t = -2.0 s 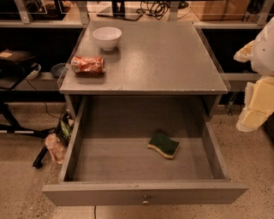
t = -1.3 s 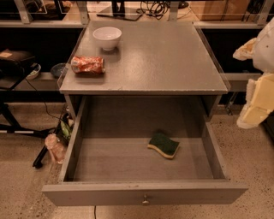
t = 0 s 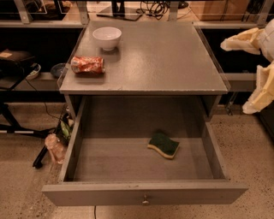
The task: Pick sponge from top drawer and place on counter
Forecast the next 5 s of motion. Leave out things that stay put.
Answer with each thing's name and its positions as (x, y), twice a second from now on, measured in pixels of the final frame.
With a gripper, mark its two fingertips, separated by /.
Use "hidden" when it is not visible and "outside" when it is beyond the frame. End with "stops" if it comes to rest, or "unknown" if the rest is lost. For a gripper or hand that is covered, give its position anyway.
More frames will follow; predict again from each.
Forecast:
robot gripper with yellow fingers: (244, 110)/(222, 46) (239, 113)/(219, 51) (234, 121)/(223, 61) (230, 127)/(226, 70) (224, 135)/(221, 82) (222, 138)/(220, 85) (211, 145)/(210, 94) (208, 148)/(207, 98) (204, 151)/(203, 102) (198, 154)/(198, 105) (185, 155)/(191, 106)

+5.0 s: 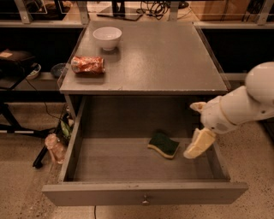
robot gripper with yellow fingers: (185, 155)/(191, 106) (179, 157)/(186, 109) (173, 160)/(182, 112) (172, 163)/(181, 116) (168, 165)/(179, 120) (164, 165)/(176, 122) (163, 164)/(173, 123) (161, 163)/(170, 123) (160, 164)/(169, 124) (155, 164)/(166, 126) (152, 163)/(164, 127)

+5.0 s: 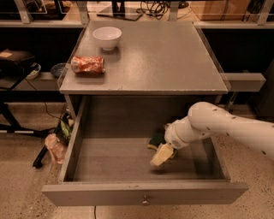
green and yellow sponge: (164, 145) (163, 147) (162, 148) (161, 148) (160, 146) (160, 141) (165, 128) (170, 116) (167, 107) (165, 103) (163, 93)
robot gripper with yellow fingers: (152, 163)/(164, 127) (152, 160)/(162, 130) (153, 156)/(159, 134) (153, 153)/(157, 136) (152, 150)/(155, 133) (153, 144)/(155, 127) (158, 132)/(159, 114) (162, 121)/(166, 101) (159, 112)/(166, 92) (156, 107)/(163, 87) (153, 97)/(160, 78)

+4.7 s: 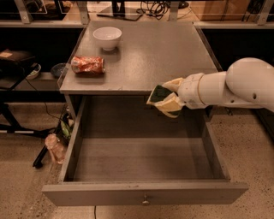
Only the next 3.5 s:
green and yellow sponge: (164, 101) (162, 90) (159, 78) (156, 76) (154, 72) (153, 67) (152, 66) (151, 65)
robot gripper with yellow fingers: (155, 105)/(162, 86) (152, 93)/(159, 74) (149, 82)/(156, 62) (146, 79)/(154, 60) (144, 76)/(153, 57) (143, 71)/(151, 53) (142, 70)/(150, 52) (141, 70)/(150, 52)

